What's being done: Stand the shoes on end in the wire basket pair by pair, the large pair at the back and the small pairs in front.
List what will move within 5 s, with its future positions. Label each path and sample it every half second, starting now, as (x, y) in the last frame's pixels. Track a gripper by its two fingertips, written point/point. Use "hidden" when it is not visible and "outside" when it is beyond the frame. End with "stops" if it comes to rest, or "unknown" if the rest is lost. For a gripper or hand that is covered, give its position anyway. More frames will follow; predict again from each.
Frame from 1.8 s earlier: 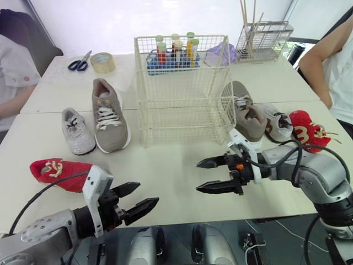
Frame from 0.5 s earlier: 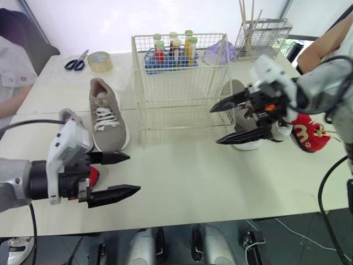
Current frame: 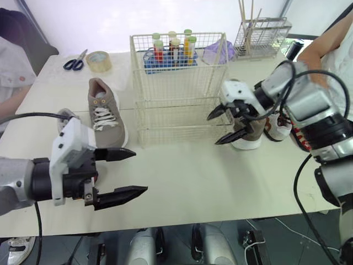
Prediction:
white wire basket: (181, 89) (173, 89) (167, 97) stops
large grey sneaker: (242, 114) (239, 113) (240, 114) (240, 114) (240, 114) (239, 115) (238, 115) (239, 116) (239, 116) (239, 110) (249, 74)
left gripper: (137, 154)/(148, 188) (138, 153)/(151, 183) (135, 152)/(148, 181) (138, 149)/(151, 177) (140, 149)/(153, 177) (155, 157)/(170, 182) (168, 164)/(184, 186) (168, 166)/(187, 187) (168, 167)/(188, 188) (163, 164)/(182, 184) (146, 152)/(163, 171)
right gripper: (207, 119)/(215, 144) (203, 122)/(202, 130) (196, 135)/(195, 144) (192, 134)/(190, 142) (190, 136)/(191, 146) (237, 120)/(226, 129) (273, 109)/(253, 117) (266, 122)/(247, 126) (259, 127)/(240, 129) (256, 112)/(239, 115) (271, 64)/(258, 64)

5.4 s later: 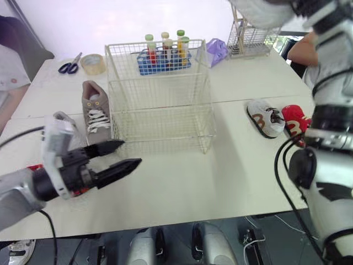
white wire basket: (161, 96) (162, 97) (161, 97) (161, 96) (162, 95) (163, 95) (167, 96) stops
large grey sneaker: (262, 4) (163, 14) (162, 73) (173, 104) (179, 111) (176, 107) (159, 78) (132, 35) (149, 37) (161, 43) (163, 31)
large grey sneaker: (99, 118) (100, 118) (100, 118) (99, 117) (100, 116) (101, 115) (104, 115) stops
small white shoe with brown laces: (265, 119) (266, 119) (266, 119) (267, 118) (268, 119) (269, 119) stops
left gripper: (125, 142)/(142, 160) (35, 114)/(48, 125) outside (88, 91)/(79, 104) (112, 121)/(113, 147) (118, 124)/(133, 149) (122, 108)/(136, 122) (119, 63)/(131, 64) (130, 66)/(143, 70) (137, 73)/(151, 79) (128, 77)/(147, 86)
right gripper: (287, 0)/(273, 0) outside (226, 8)/(242, 16) (211, 34)/(226, 62) (211, 48)/(225, 78) (220, 38)/(228, 69) (250, 6)/(240, 33) (205, 30)/(225, 26) (187, 35)/(202, 28) (180, 37)/(188, 30) (179, 21)/(185, 12)

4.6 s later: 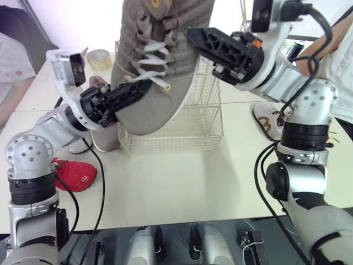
large grey sneaker: (163, 44) (163, 28) (180, 20) (184, 27) (177, 46) (173, 54) (178, 54) (180, 54) (178, 55) (179, 55) (181, 54)
large grey sneaker: (105, 114) (104, 115) (103, 115) (102, 115) (101, 116) (100, 116) (104, 115) (105, 115) (103, 115) (103, 112) (65, 44)
left gripper: (138, 75)/(153, 81) (126, 77)/(146, 88) (93, 80)/(109, 94) (82, 81)/(97, 96) (88, 83)/(103, 97) (92, 84)/(107, 97) (80, 81)/(97, 90) (78, 88)/(85, 91) (92, 102)/(96, 105) (94, 103)/(98, 106) (43, 27)/(48, 33)
right gripper: (179, 38)/(186, 30) (179, 17)/(185, 8) (194, 7)/(197, 2) (201, 12)/(195, 20) (206, 21)/(194, 40) (215, 10)/(201, 35) (220, 18)/(202, 48) (211, 70)/(223, 111) (207, 98)/(228, 145) (205, 97)/(219, 140) (216, 74)/(220, 115)

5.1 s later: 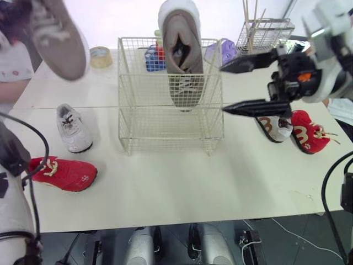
white wire basket: (171, 96) (173, 96) (175, 97) (176, 97) (177, 97) (177, 97) (175, 96) (176, 97) (179, 98) (175, 100) (176, 100)
large grey sneaker: (182, 54) (184, 55) (186, 55) (190, 56) (197, 56) (204, 56) (201, 55) (202, 56) (206, 58) (199, 59) (200, 59)
large grey sneaker: (55, 28) (86, 24) (117, 21) (141, 22) (156, 28) (171, 34) (165, 42) (162, 54) (165, 57) (158, 60) (160, 60)
left gripper: (30, 8)/(36, 15) (61, 5)/(69, 10) (92, 2)/(102, 4) (117, 2)/(128, 3) (135, 7)/(146, 12) (153, 12)/(163, 20) (140, 33)/(157, 47) (112, 47)/(139, 62) (152, 118)/(176, 135) (176, 163)/(199, 184) (173, 170)/(195, 189)
right gripper: (219, 69)/(221, 109) (224, 80)/(222, 113) (228, 92)/(222, 118) (230, 98)/(222, 119) (229, 94)/(220, 115) (227, 91)/(218, 112) (228, 90)/(219, 111) (231, 85)/(221, 103) (277, 74)/(256, 85) (318, 134)/(291, 134) (296, 136)/(274, 134)

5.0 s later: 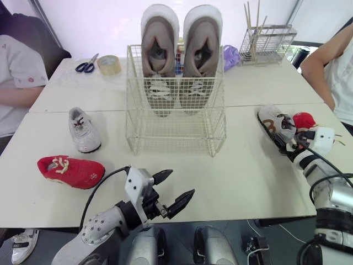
white wire basket: (176, 100) (173, 100) (167, 100) (168, 98) (165, 97) (164, 97) (165, 97) (167, 97) (170, 97) stops
large grey sneaker: (200, 59) (197, 59) (192, 57) (193, 55) (190, 55) (190, 54) (191, 55) (193, 55) (195, 55) stops
large grey sneaker: (160, 60) (157, 60) (150, 59) (151, 57) (146, 56) (146, 55) (148, 56) (151, 57) (153, 57) stops
small white shoe with brown laces: (276, 124) (274, 121) hidden (185, 75) (174, 105) (170, 109) (159, 84) (145, 55) (156, 48) (169, 49) (176, 60)
left gripper: (173, 170)/(195, 189) (165, 171)/(188, 189) (140, 162)/(156, 178) (83, 126)/(94, 141) (98, 107)/(93, 128) (125, 119)/(127, 143) (127, 111)/(135, 125) (125, 96)/(136, 97) (139, 88)/(151, 86) (151, 89)/(164, 87) (150, 98)/(163, 99)
right gripper: (296, 136)/(274, 134) (286, 120)/(267, 125) outside (212, 63)/(214, 90) (190, 67)/(207, 105) (183, 68)/(203, 106) (198, 60)/(213, 86) (218, 50)/(226, 62) (200, 60)/(202, 52) (185, 61)/(184, 47) (185, 61)/(184, 56)

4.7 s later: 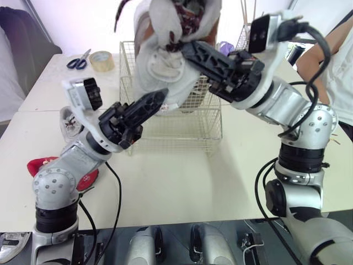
small white shoe with brown laces: (174, 50) (178, 67) (182, 84) (185, 99) (183, 100) (182, 102) (182, 103) (186, 99) (191, 94) (193, 93) (189, 95)
left gripper: (154, 92)/(168, 89) (147, 103)/(160, 106) (140, 114)/(152, 122) (134, 123)/(144, 134) (131, 120)/(141, 132) (128, 118)/(138, 130) (126, 116)/(136, 128) (128, 114)/(138, 125) (130, 112)/(140, 123) (132, 110)/(142, 120) (131, 109)/(141, 118)
right gripper: (182, 58)/(180, 46) (188, 63)/(186, 63) (193, 68)/(193, 81) (198, 73)/(196, 95) (200, 77)/(191, 98) (202, 81)/(186, 100) (203, 84)/(183, 100) (203, 79)/(190, 93) (203, 75)/(198, 85) (201, 75)/(200, 86) (213, 73)/(205, 93)

